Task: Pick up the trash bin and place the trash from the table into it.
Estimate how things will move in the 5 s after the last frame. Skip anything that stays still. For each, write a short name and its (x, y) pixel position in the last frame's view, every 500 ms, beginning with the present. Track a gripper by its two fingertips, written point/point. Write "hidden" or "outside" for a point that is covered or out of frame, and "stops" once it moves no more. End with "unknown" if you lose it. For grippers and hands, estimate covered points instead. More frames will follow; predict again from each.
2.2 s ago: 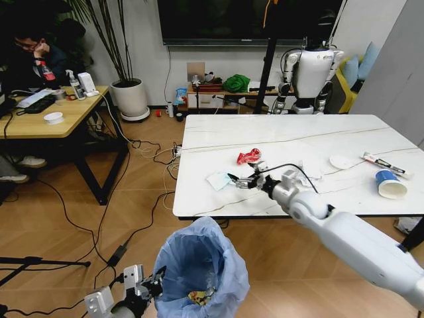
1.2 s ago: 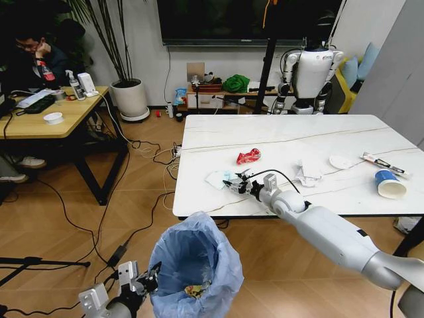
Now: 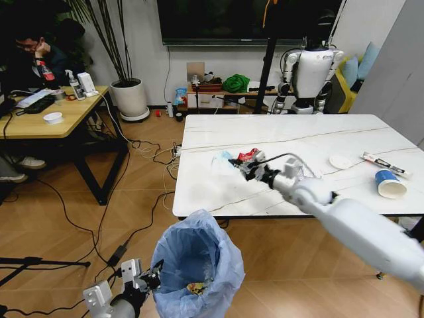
trash bin with blue liner: (197, 266) (215, 261) (219, 260) (218, 261) (211, 264) (200, 267) (194, 267) stops
light blue face mask: (224, 164) (214, 197) (212, 241) (203, 260) (206, 271) (195, 278) (190, 279) stops
robot's left gripper: (163, 262)/(163, 262) (183, 250)/(183, 250) (183, 250)/(183, 250) (182, 250)/(182, 250) (173, 256)/(173, 256) (161, 264)/(161, 264) (155, 266)/(156, 266) stops
robot's right gripper: (229, 159)/(229, 159) (214, 208)/(214, 208) (217, 223)/(217, 225) (219, 210)/(217, 231) (248, 155)/(234, 174) (245, 149)/(235, 166) (250, 145)/(242, 160) (250, 145)/(241, 160) (242, 149)/(233, 164) (249, 150)/(239, 164) (245, 152)/(235, 166)

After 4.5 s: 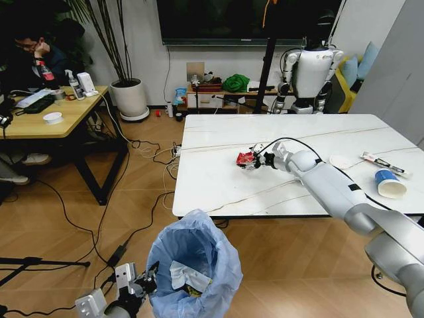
trash bin with blue liner: (194, 266) (194, 266) (194, 266) (193, 265) (196, 265) (211, 264) (216, 264) (215, 263) (209, 262) (202, 263) (189, 262)
light blue face mask: (190, 276) (190, 276) (190, 276) (189, 275) (192, 276) (206, 271) (211, 269) (211, 267) (206, 270) (202, 278) (190, 274)
crushed red can: (248, 158) (247, 158) (247, 158) (243, 159) (250, 152) (239, 139) (219, 180) (205, 217) (205, 237) (206, 262) (193, 258)
robot's left gripper: (156, 264)/(156, 264) (156, 264)/(156, 264) (156, 263)/(157, 263) (156, 262)/(156, 262) (159, 263)/(159, 263) (175, 259)/(175, 259) (181, 253)/(181, 253) (177, 254)/(177, 254) (175, 253)/(175, 253) (163, 258)/(163, 258) (151, 256)/(151, 256)
robot's right gripper: (249, 150)/(239, 164) (245, 152)/(235, 166) (245, 153)/(238, 163) (243, 157)/(240, 160) (248, 148)/(246, 152) (238, 128)/(235, 133) (209, 185)/(207, 193) (196, 216)/(195, 226) (201, 207)/(198, 234) (270, 140)/(256, 160) (355, 160)/(330, 166)

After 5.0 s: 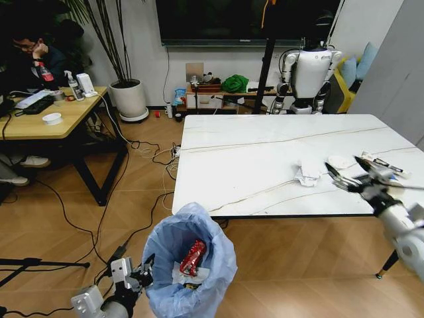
light blue face mask: (190, 274) (187, 275) (189, 278) (191, 279) (193, 280) (194, 281) stops
crushed red can: (193, 258) (189, 259) (191, 262) (193, 263) (195, 264) (196, 264) stops
white cup lid: (340, 162) (340, 162) (340, 162) (336, 162) (330, 162) (323, 162) (316, 162) (309, 162) (302, 162) (295, 162) (288, 162)
crumpled white paper: (308, 173) (308, 173) (308, 173) (304, 174) (299, 174) (292, 174) (284, 174) (276, 174) (268, 174) (261, 174) (254, 174)
robot's left gripper: (151, 256)/(151, 256) (149, 258)/(149, 258) (151, 260)/(151, 260) (153, 262)/(153, 261) (155, 262)/(155, 262) (156, 263)/(156, 263) stops
robot's right gripper: (355, 160)/(330, 166) (367, 198)/(341, 200) (366, 206)/(341, 207) stops

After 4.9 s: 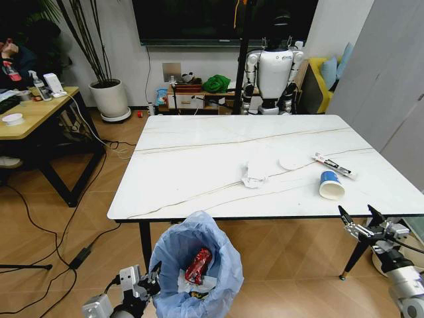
robot's left gripper: (159, 264)/(159, 264) (159, 264)/(159, 264) (157, 265)/(157, 265) (154, 265)/(154, 265) (153, 266)/(153, 266) (152, 266)/(152, 266) (150, 265)/(150, 265) (152, 266)/(152, 265) (153, 264)/(153, 264) stops
robot's right gripper: (366, 205)/(342, 207) (359, 203)/(334, 207) (335, 191)/(310, 198) (311, 190)/(290, 196) (311, 186)/(290, 191) (308, 183)/(288, 187) (307, 176)/(287, 180) (307, 174)/(288, 178) (308, 170)/(289, 176) (298, 167)/(281, 174) (295, 158)/(279, 167)

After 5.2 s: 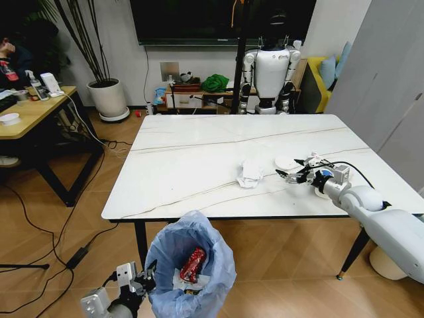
trash bin with blue liner: (190, 266) (190, 266) (191, 266) (190, 266) (189, 266) (189, 266) (189, 265) (193, 266) (196, 266) (196, 264) (206, 262)
light blue face mask: (191, 280) (191, 280) (191, 281) (191, 280) (190, 280) (190, 280) (189, 280) (193, 280) (195, 280) (196, 276) (205, 271)
crushed red can: (193, 265) (193, 265) (193, 265) (193, 265) (192, 265) (192, 265) (191, 264) (195, 265) (198, 264) (198, 261) (206, 257)
white cup lid: (286, 162) (286, 162) (286, 162) (286, 162) (285, 162) (285, 163) (284, 163) (293, 144) (285, 145) (252, 177) (233, 215)
robot's left gripper: (154, 262)/(154, 262) (155, 262)/(155, 262) (155, 262)/(155, 262) (154, 262)/(154, 262) (154, 262)/(154, 262) (153, 262)/(154, 262) (153, 261)/(153, 261) (159, 261)/(159, 261) (157, 260)/(157, 260) (159, 258)/(159, 258) (173, 252)/(173, 251)
robot's right gripper: (293, 160)/(278, 169) (287, 161)/(273, 170) (284, 159)/(270, 168) (285, 159)/(270, 167) (286, 160)/(272, 168) (282, 163)/(274, 167) (278, 167)/(278, 167) (288, 155)/(288, 155) (280, 134)/(280, 134) (245, 179)/(245, 179) (228, 240)/(228, 240)

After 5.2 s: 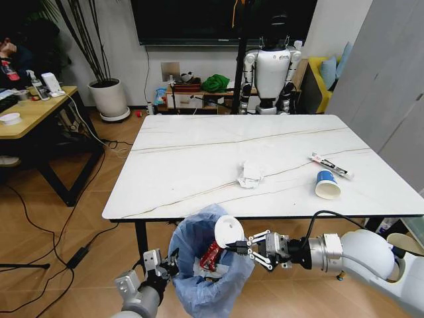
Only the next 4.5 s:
trash bin with blue liner: (211, 262) (213, 262) (213, 261) (212, 261) (202, 269) (198, 272) (196, 272) (195, 271) stops
light blue face mask: (210, 268) (211, 268) (212, 268) (210, 269) (199, 284) (195, 290) (193, 290) (192, 288) (192, 287) (194, 283)
crushed red can: (211, 256) (213, 255) (213, 255) (212, 254) (202, 268) (198, 273) (195, 274) (194, 272) (195, 270) (197, 268)
white cup lid: (229, 232) (219, 235) (218, 241) (218, 257) (209, 276) (205, 282) (202, 282) (202, 280) (203, 278) (204, 274)
robot's left gripper: (176, 250)/(176, 250) (178, 249)/(178, 249) (178, 248)/(178, 248) (177, 249)/(177, 249) (166, 264)/(166, 264) (162, 269)/(162, 269) (159, 269)/(160, 269) (158, 267)/(158, 267) (159, 266)/(159, 266) (161, 262)/(161, 262)
robot's right gripper: (228, 249)/(228, 249) (219, 252)/(219, 252) (220, 252)/(220, 252) (220, 243)/(220, 260) (235, 168)/(222, 192) (251, 151)/(234, 164) (263, 159)/(246, 167) (256, 166)/(240, 173) (251, 169)/(243, 172) (249, 168)/(249, 168)

